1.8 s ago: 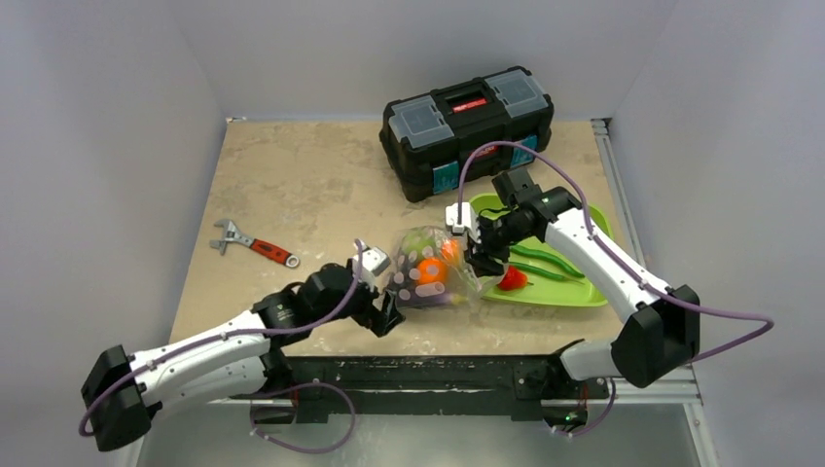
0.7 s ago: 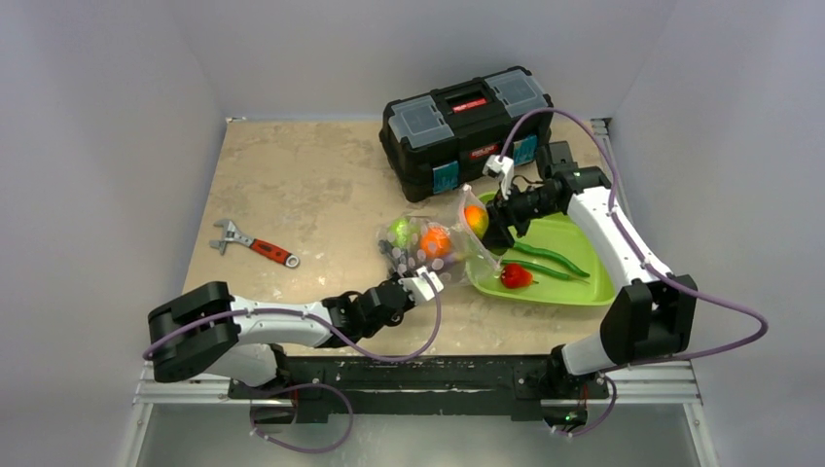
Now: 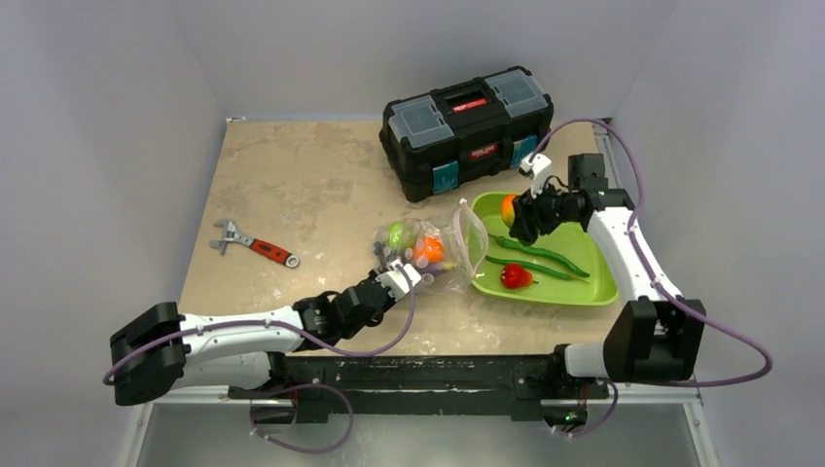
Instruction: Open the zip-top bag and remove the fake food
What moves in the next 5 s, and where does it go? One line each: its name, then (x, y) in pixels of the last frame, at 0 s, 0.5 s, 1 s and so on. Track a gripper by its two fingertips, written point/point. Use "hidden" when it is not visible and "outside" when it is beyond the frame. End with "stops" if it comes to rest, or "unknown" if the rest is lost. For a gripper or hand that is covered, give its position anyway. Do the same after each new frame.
clear dotted zip-top bag: (433, 248) (431, 253) (431, 255) (428, 258) (424, 265) (418, 271) (417, 274) (421, 277) stops
orange-green fake mango: (513, 210) (521, 241) (525, 254) (525, 254) (525, 254) hidden hidden hidden hidden (525, 255) (525, 255)
purple fake eggplant: (429, 268) (427, 274) (427, 276) (426, 278) (424, 284) (420, 290) (419, 291) (420, 288) (419, 281) stops
fake orange: (429, 250) (427, 254) (427, 255) (427, 257) (424, 262) (418, 271) (415, 276) (416, 276) (422, 286) (425, 294) (426, 295)
round green fake fruit: (401, 236) (399, 240) (398, 241) (398, 241) (399, 242) (396, 245) (395, 248) (398, 252) (399, 258) stops
dark fake grapes: (388, 255) (384, 259) (383, 261) (383, 261) (382, 261) (378, 261) (378, 266) (382, 275) (386, 287) (387, 295) (387, 299)
robot's left gripper: (388, 283)/(391, 285) (386, 288)/(388, 291) (387, 291)/(389, 293) (386, 291)/(389, 293) (386, 292)/(388, 294) (385, 293)/(387, 295) (385, 295)/(387, 297) (372, 284)/(398, 310) (368, 281)/(397, 308) (363, 282)/(393, 305) (353, 272)/(382, 284)
robot's right gripper: (512, 232)/(527, 219) (520, 252)/(538, 234) (501, 233)/(512, 208) (460, 236)/(462, 226) (444, 275)/(444, 262) (437, 295)/(433, 272) (433, 302)/(432, 293) (438, 295)/(436, 285) (449, 289)/(447, 278) (457, 282)/(455, 272) (458, 285)/(456, 274)

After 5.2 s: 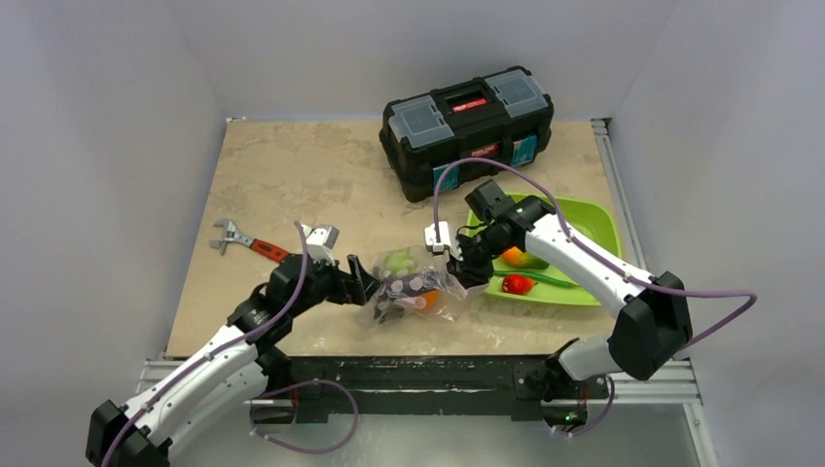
purple fake eggplant: (418, 281) (419, 277) (427, 266) (462, 249) (496, 241) (519, 233) (531, 229) (537, 229) (543, 232) stops
robot's left gripper: (352, 276)/(382, 282) (361, 289)/(384, 293) (355, 291)/(379, 297) (351, 289)/(376, 297) (357, 291)/(380, 302) (359, 290)/(382, 302) (354, 283)/(379, 296) (347, 280)/(376, 289) (349, 279)/(378, 286) (354, 282)/(381, 288) (364, 283)/(384, 288)
robot's right gripper: (458, 286)/(456, 276) (459, 279)/(458, 269) (472, 267)/(472, 255) (514, 253)/(515, 241) (536, 255)/(538, 243) (556, 252)/(560, 241) (571, 249)/(577, 240) (555, 251)/(573, 223) (520, 245)/(530, 207) (486, 235)/(494, 200) (465, 240)/(470, 219)

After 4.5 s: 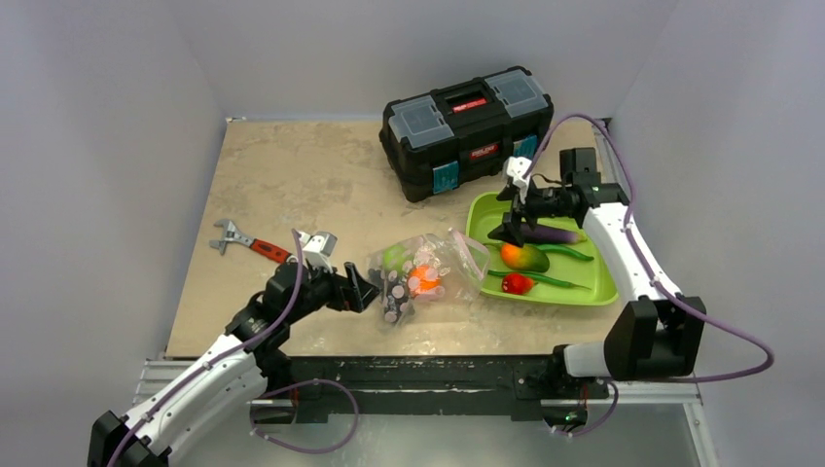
clear dotted zip-top bag: (425, 273) (424, 275) (422, 276) (420, 280) (420, 283) (421, 284) (422, 285) (423, 286) (419, 287) stops
robot's left gripper: (354, 281)/(381, 288) (362, 283)/(383, 288) (377, 289)/(386, 291) (383, 295)/(389, 296) (390, 295)/(393, 296) (388, 296)/(390, 296) (387, 297)/(389, 297) (386, 297)/(388, 298) (390, 298)/(391, 299) stops
robot's right gripper: (488, 235)/(496, 200) (466, 240)/(471, 217) (451, 264)/(451, 246) (434, 294)/(428, 267) (434, 294)/(428, 266) (457, 276)/(453, 250) (462, 265)/(461, 259) (451, 281)/(450, 277) (440, 296)/(434, 279) (433, 302)/(421, 272) (422, 298)/(413, 269)

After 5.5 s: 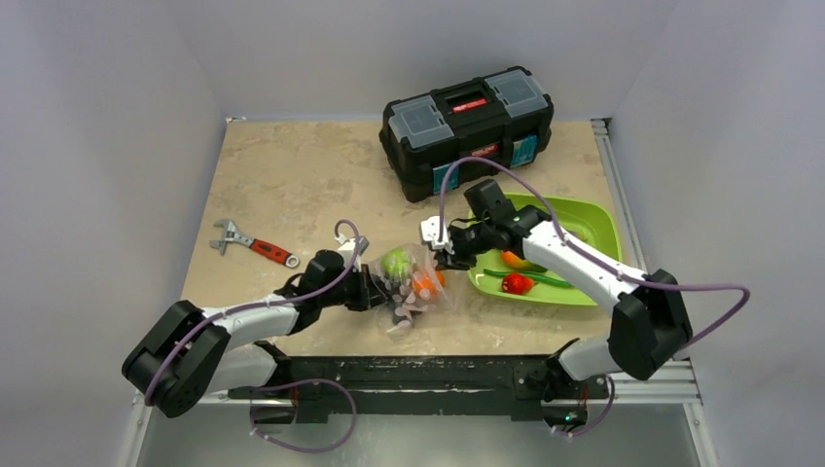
clear dotted zip-top bag: (412, 284) (415, 288) (412, 288) (412, 287) (426, 279) (429, 280) (429, 276) (431, 271) (432, 267) (424, 276) (415, 281)
fake orange: (428, 284) (427, 285) (424, 286) (428, 284) (442, 269) (446, 266) (443, 268) (436, 261) (433, 257) (429, 269) (429, 274)
round green fake fruit: (397, 264) (398, 264) (395, 264) (396, 264) (404, 262) (411, 262) (414, 259) (417, 258) (421, 258) (417, 256) (409, 252)
robot's left gripper: (386, 298)/(387, 298) (382, 299)/(383, 299) (385, 304)/(385, 304) (390, 303)/(391, 304) (382, 297)/(383, 297) (384, 293)/(394, 298) (408, 305)/(422, 320) (403, 296)/(403, 296) (398, 292)/(399, 293) (389, 308)/(390, 308) (384, 312)/(385, 312)
robot's right gripper: (435, 269)/(433, 261) (444, 284)/(442, 271) (431, 300)/(426, 269) (422, 302)/(419, 276) (436, 288)/(432, 259) (442, 290)/(439, 262) (435, 294)/(434, 268) (434, 287)/(432, 262) (438, 270)/(440, 250) (423, 285)/(428, 264) (417, 300)/(424, 271)

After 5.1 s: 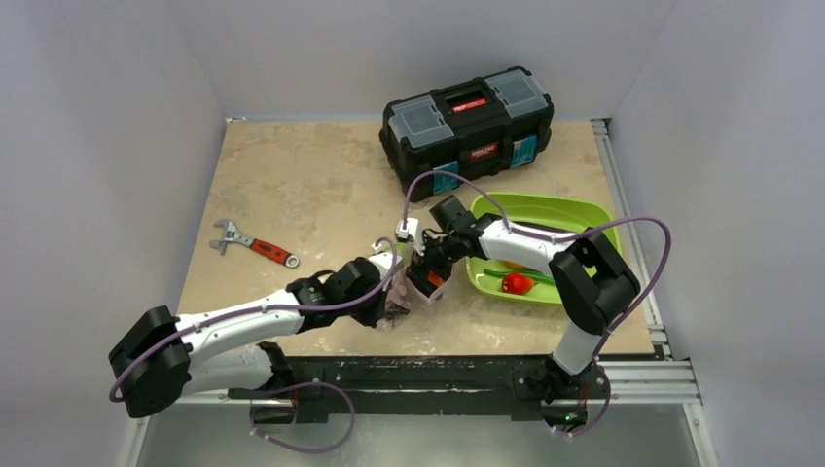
fake orange: (429, 275) (432, 273) (434, 273) (439, 264) (459, 246) (489, 223) (494, 220) (492, 221) (494, 228) stops
robot's right gripper: (416, 299)/(423, 270) (421, 289)/(423, 272) (427, 285)/(426, 266) (438, 272)/(437, 251) (458, 255)/(459, 231) (485, 229)/(500, 211) (492, 221)/(512, 208) (490, 219)/(518, 200) (480, 234)/(498, 203) (477, 253)/(487, 219) (483, 271)/(484, 232)

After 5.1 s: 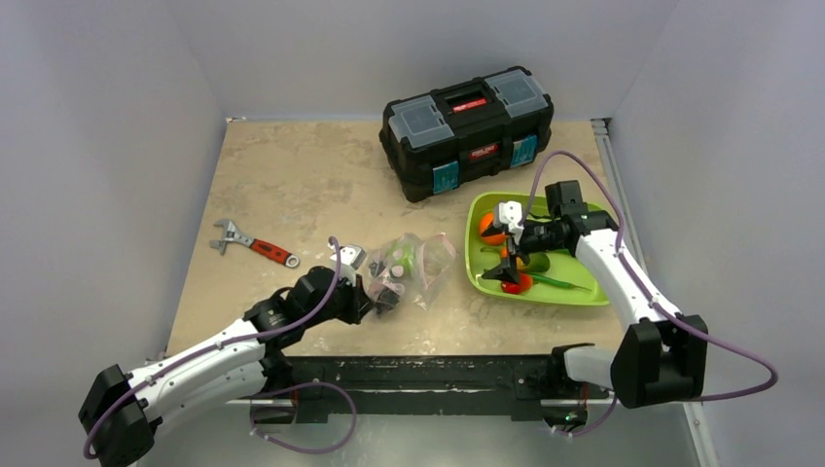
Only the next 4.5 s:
robot's right gripper: (482, 275)/(481, 236) (468, 284)/(463, 243) (461, 300)/(450, 259) (459, 303)/(446, 262) (456, 307)/(442, 266) (452, 313)/(437, 272) (447, 316)/(433, 279) (451, 278)/(445, 243) (432, 279)/(432, 268) (414, 276)/(417, 258)

